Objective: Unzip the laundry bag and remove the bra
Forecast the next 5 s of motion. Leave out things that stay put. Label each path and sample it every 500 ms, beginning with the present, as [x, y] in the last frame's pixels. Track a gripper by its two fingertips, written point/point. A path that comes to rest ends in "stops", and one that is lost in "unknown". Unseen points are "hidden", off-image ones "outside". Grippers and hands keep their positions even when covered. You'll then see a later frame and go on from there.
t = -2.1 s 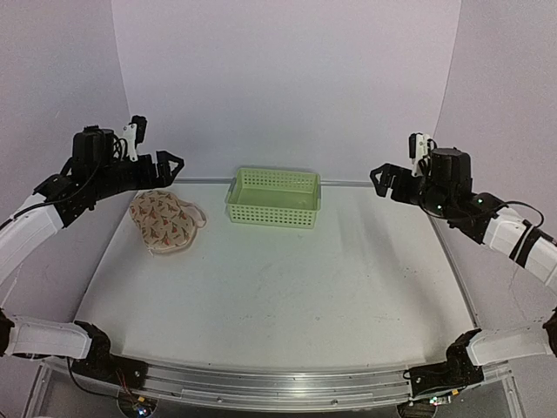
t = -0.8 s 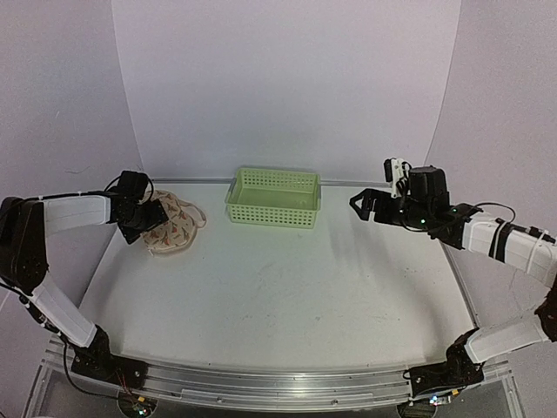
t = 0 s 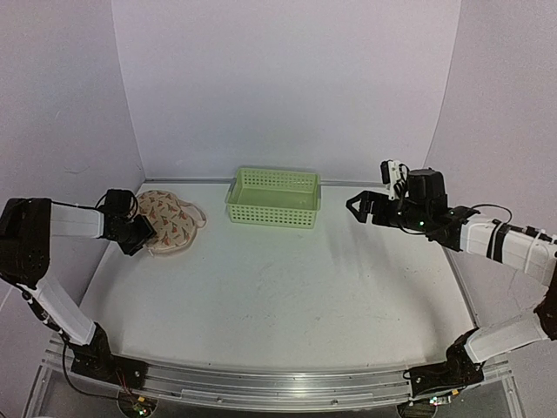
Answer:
pink floral mesh laundry bag: [166, 221] [169, 221] [175, 227] [206, 242] [249, 251] [268, 252] [273, 255] [268, 254] [263, 253] [262, 253] [261, 263]
robot's left gripper: [141, 244]/[154, 233] [153, 240]/[153, 239] [160, 239]/[161, 238] [191, 261]/[192, 260] [244, 270]/[244, 269] [266, 276]/[274, 270] [249, 257]/[267, 246] [205, 219]/[228, 211] [196, 218]/[221, 212] [196, 220]/[221, 213] [206, 230]/[230, 227]
robot's right gripper: [348, 203]/[374, 208] [348, 202]/[374, 207] [338, 213]/[363, 218] [323, 248]/[348, 255] [328, 270]/[352, 283] [333, 265]/[356, 282] [314, 270]/[337, 287] [284, 268]/[304, 285] [280, 276]/[298, 293] [286, 277]/[293, 285] [293, 289]/[294, 290]

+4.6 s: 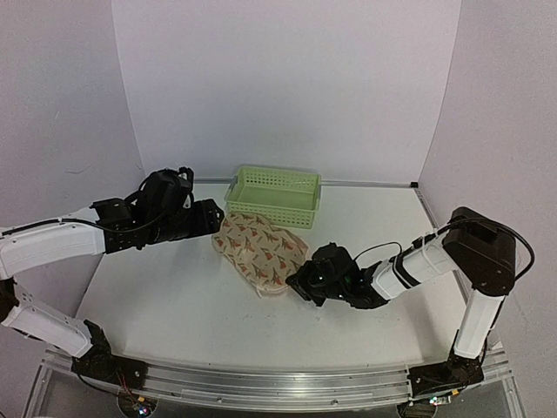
pink floral mesh laundry bag: [261, 253] [261, 267] [259, 287] [256, 283] [256, 280] [259, 276] [262, 275] stops
robot's left gripper: [197, 221]/[222, 215] [211, 238]/[235, 235] [240, 259]/[259, 259] [231, 271]/[245, 271] [221, 274]/[230, 274] [227, 270]/[233, 270] [230, 270]/[236, 269] [234, 270]/[240, 269] stops
robot's right gripper: [288, 280]/[290, 282] [296, 293]/[296, 294] [304, 307]/[305, 307] [307, 300]/[308, 301] [303, 294]/[306, 295] [300, 299]/[314, 300] [286, 328]/[300, 321] [283, 325]/[296, 314] [284, 332]/[295, 323] [280, 328]/[289, 320] [284, 323]/[289, 320]

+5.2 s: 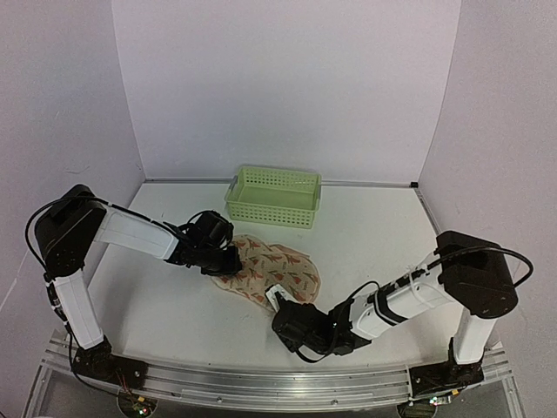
pink floral mesh laundry bag: [266, 275] [268, 275] [273, 277] [266, 280] [256, 274] [253, 271] [252, 270] [252, 271] [251, 272] [252, 273] [265, 274]
robot's left gripper: [235, 270]/[241, 270] [236, 270]/[241, 270] [239, 273]/[244, 273] [239, 270]/[248, 270] [217, 240]/[238, 236] [203, 292]/[222, 278] [227, 293]/[240, 279] [236, 288]/[237, 288] [238, 290]/[239, 290] [235, 290]/[235, 290] [235, 287]/[235, 287]
robot's right gripper: [286, 319]/[287, 318] [295, 322]/[295, 321] [314, 323]/[314, 323] [296, 328]/[297, 327] [261, 323]/[261, 323] [253, 318]/[253, 318] [253, 318]/[253, 318] [253, 318]/[253, 317] [274, 322]/[275, 321] [297, 305]/[297, 305] [304, 303]/[305, 303]

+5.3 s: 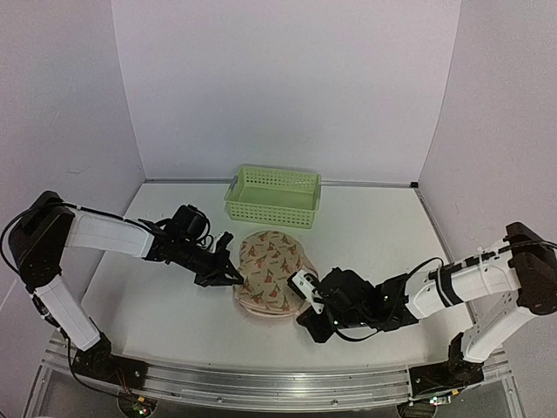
pink floral mesh laundry bag: [273, 274] [270, 272] [264, 269] [263, 267] [264, 267] [266, 269] [267, 271] [266, 268] [266, 273] [262, 274] [260, 274]
robot's left gripper: [241, 281]/[241, 281] [218, 268]/[233, 262] [195, 288]/[214, 277] [205, 297]/[220, 280] [217, 291]/[221, 287] [221, 289]/[221, 288] [222, 287]/[222, 286] [221, 286]/[222, 285] [216, 287]/[217, 286] [210, 269]/[211, 268] [210, 253]/[211, 252]
robot's right gripper: [300, 320]/[300, 320] [272, 320]/[273, 320] [243, 311]/[243, 311] [239, 312]/[240, 311] [239, 312]/[240, 311] [254, 319]/[254, 319] [283, 306]/[284, 305] [298, 284]/[299, 283] [322, 273]/[322, 273] [327, 283]/[328, 283] [310, 305]/[311, 305]

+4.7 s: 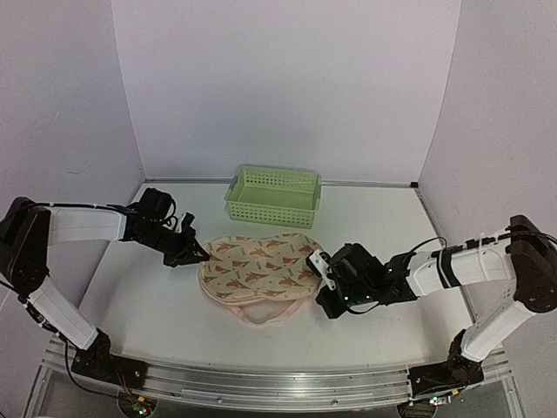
pink floral mesh laundry bag: [260, 273] [258, 275] [248, 277] [235, 266] [229, 260] [229, 260] [236, 261] [247, 265] [250, 269] stops
robot's left gripper: [206, 258]/[207, 258] [205, 250]/[209, 247] [186, 234]/[200, 226] [179, 264]/[197, 249] [202, 274]/[218, 257] [218, 263]/[229, 250] [225, 256]/[226, 255] [228, 265]/[229, 264] [227, 269]/[228, 268] [226, 272]/[227, 272] [229, 274]/[229, 273]
robot's right gripper: [320, 299]/[320, 299] [306, 312]/[306, 312] [295, 308]/[296, 308] [269, 301]/[269, 301] [254, 299]/[254, 299] [252, 300]/[252, 300] [257, 301]/[257, 301] [286, 304]/[286, 304] [301, 288]/[302, 288] [310, 272]/[310, 271] [311, 294]/[311, 294]

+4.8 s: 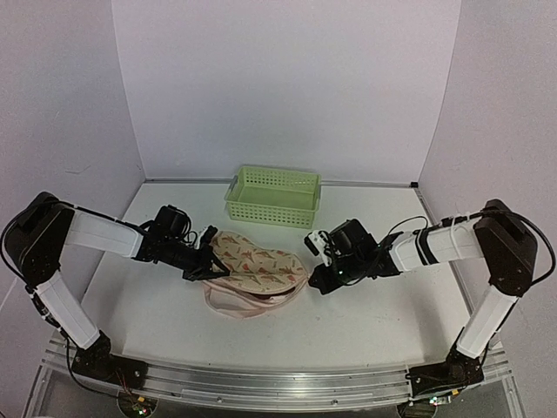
pink floral mesh laundry bag: [253, 272] [248, 275] [229, 262] [218, 253] [218, 253] [218, 253] [224, 255] [236, 261] [240, 262] [242, 264] [243, 266]
robot's left gripper: [227, 274]/[228, 273] [222, 275]/[229, 272] [187, 259]/[206, 249] [181, 292]/[198, 272] [193, 291]/[208, 267] [203, 291]/[213, 277] [209, 283]/[210, 281] [215, 287]/[216, 285] stops
robot's right gripper: [312, 282]/[312, 282] [291, 315]/[291, 315] [259, 307]/[259, 307] [234, 296]/[234, 296] [233, 298]/[233, 298] [233, 298]/[233, 298] [238, 302]/[238, 302] [267, 307]/[267, 307] [277, 297]/[277, 297] [280, 302]/[283, 300] [288, 292]/[301, 282]

